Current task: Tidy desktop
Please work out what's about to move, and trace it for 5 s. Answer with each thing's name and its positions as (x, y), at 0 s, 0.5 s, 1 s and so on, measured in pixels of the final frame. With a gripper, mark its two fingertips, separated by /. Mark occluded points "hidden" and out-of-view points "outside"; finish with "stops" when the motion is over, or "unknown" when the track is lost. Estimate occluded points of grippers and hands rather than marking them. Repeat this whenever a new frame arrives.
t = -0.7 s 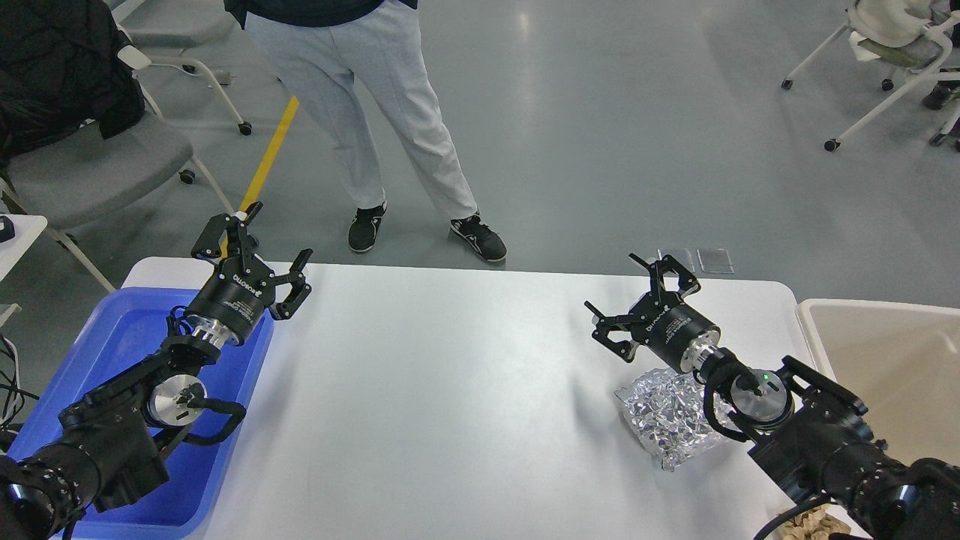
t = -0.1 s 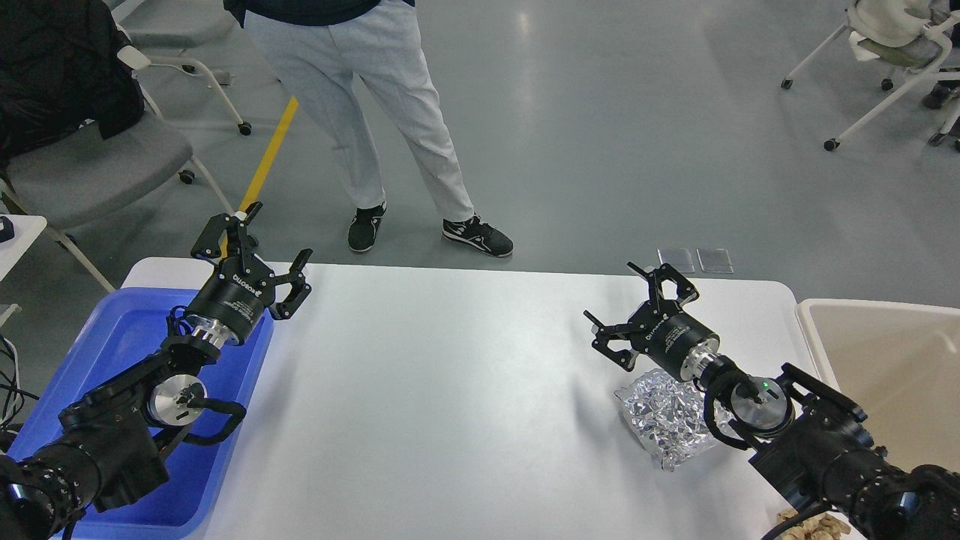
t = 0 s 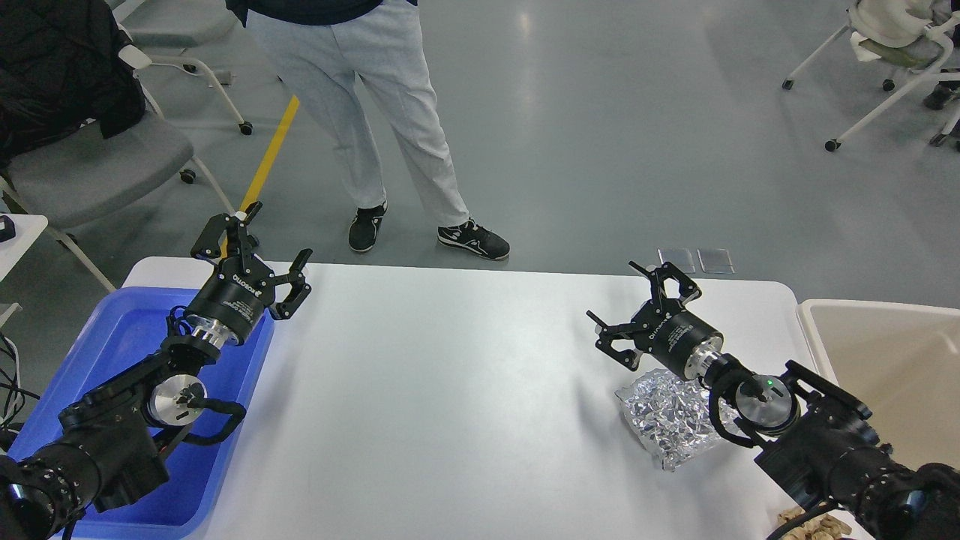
crumpled aluminum foil tray: (689, 408) (689, 408) (689, 408) (689, 408) (689, 408) (689, 408) (689, 408) (689, 408) (687, 394) (692, 380) (729, 374)
robot's right gripper: (635, 266)/(596, 309) (698, 237)/(665, 289) (713, 225)/(712, 285) (750, 299)/(797, 326) (727, 328)/(777, 342) (721, 355)/(773, 358) (717, 366)/(769, 367) (711, 371)/(762, 366) (714, 369)/(735, 366) (731, 375)/(731, 375) (764, 369)/(764, 369)

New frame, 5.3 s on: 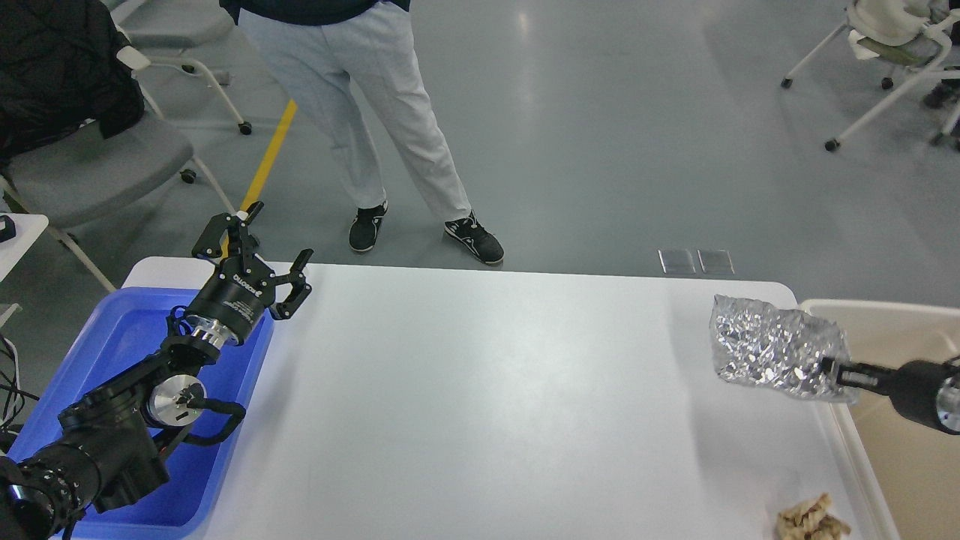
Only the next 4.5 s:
crumpled aluminum foil tray: (777, 348) (900, 281) (951, 234) hidden (948, 394) (918, 430) hidden hidden hidden hidden
robot's right gripper: (822, 350)/(822, 350) (949, 301)/(949, 301) outside outside outside outside outside outside/(909, 231) (776, 131)/(718, 173) unknown

